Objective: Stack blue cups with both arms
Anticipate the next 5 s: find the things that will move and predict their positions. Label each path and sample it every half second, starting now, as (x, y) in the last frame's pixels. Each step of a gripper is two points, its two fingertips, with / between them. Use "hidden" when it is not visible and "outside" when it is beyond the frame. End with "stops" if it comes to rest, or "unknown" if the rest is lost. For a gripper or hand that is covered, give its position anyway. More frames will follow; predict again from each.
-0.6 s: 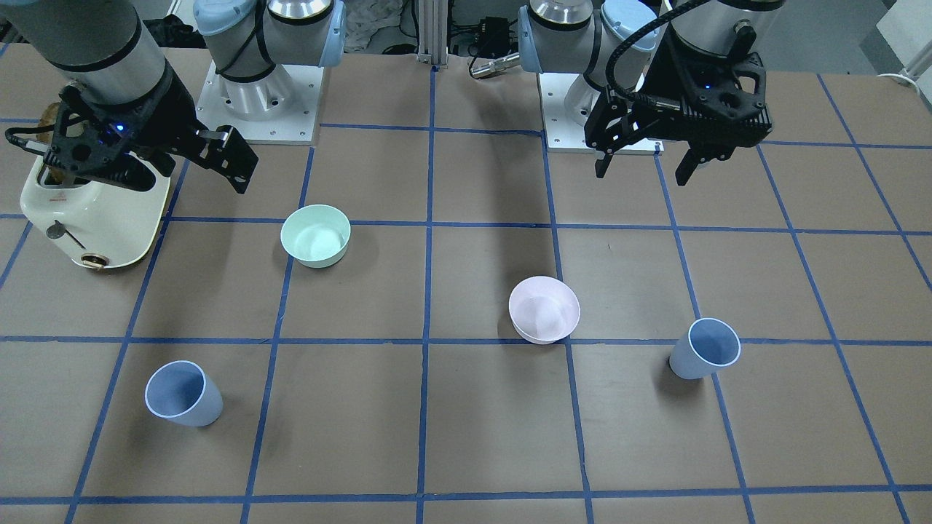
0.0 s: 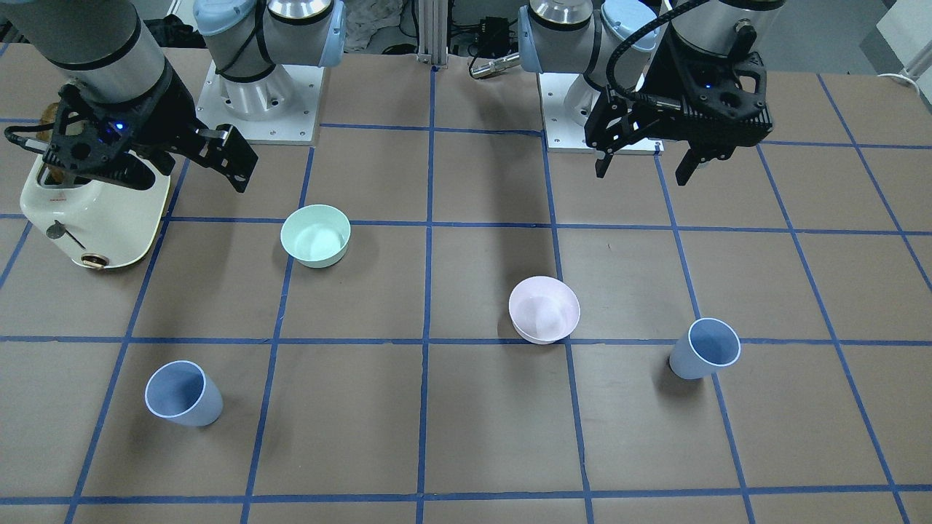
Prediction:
blue cup: (705, 348) (705, 348) (705, 348) (704, 348) (703, 350) (700, 353) (684, 365) (668, 378) (593, 370) (509, 359) (425, 348)
blue cup: (184, 393) (184, 393) (184, 393) (184, 393) (184, 393) (184, 393) (184, 393) (184, 393) (176, 392) (166, 391) (157, 390)
robot's left gripper: (675, 181)/(602, 174) (675, 181)/(601, 175) (675, 181)/(602, 175) (694, 209)/(622, 205) (731, 299)/(669, 299) (717, 332)/(666, 334) (694, 341)/(677, 342) (666, 360)/(663, 360) (522, 354)/(519, 354) (425, 330)/(422, 330) (404, 332)/(400, 332)
robot's right gripper: (242, 186)/(174, 171) (242, 187)/(174, 172) (242, 191)/(172, 179) (241, 197)/(171, 185) (202, 263)/(129, 259) (139, 349)/(70, 350) (151, 388)/(85, 390) (165, 393)/(102, 395) (162, 395)/(124, 396) (144, 392)/(139, 392) (132, 389)/(128, 389)

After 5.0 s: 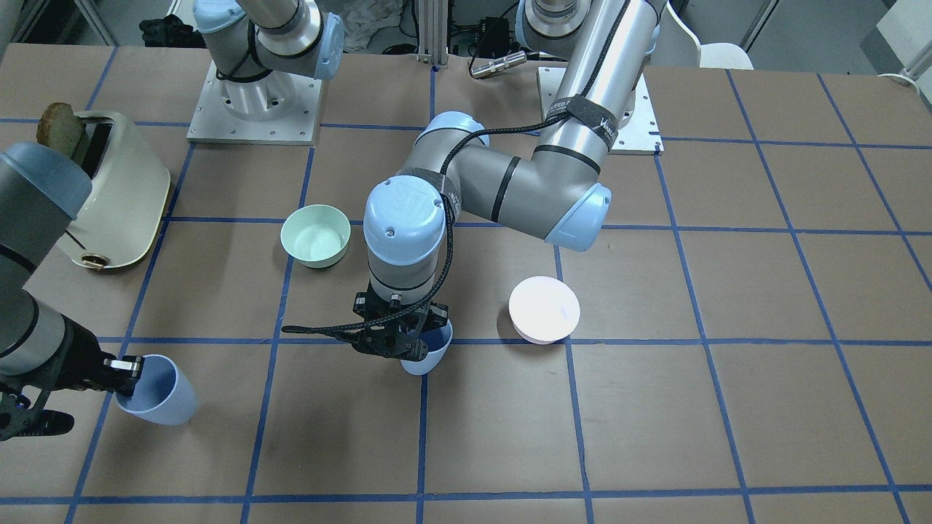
blue cup: (157, 390) (241, 362) (325, 334) (399, 310) (410, 307) (421, 305) (421, 309) (419, 314) (418, 319) (417, 324) (414, 332)
robot's left gripper: (404, 332)/(400, 332) (454, 317)/(408, 309) (549, 236)/(480, 223) (621, 181)/(553, 173) (628, 200)/(559, 193) stops
robot's right gripper: (132, 389)/(128, 389) (176, 382)/(172, 382) (286, 338)/(282, 338) (373, 299)/(369, 299) (392, 284)/(389, 284) (395, 293)/(391, 293) (393, 298)/(389, 298) (391, 304)/(387, 304) (381, 317)/(376, 316) (396, 322)/(352, 315) (362, 314)/(295, 303)

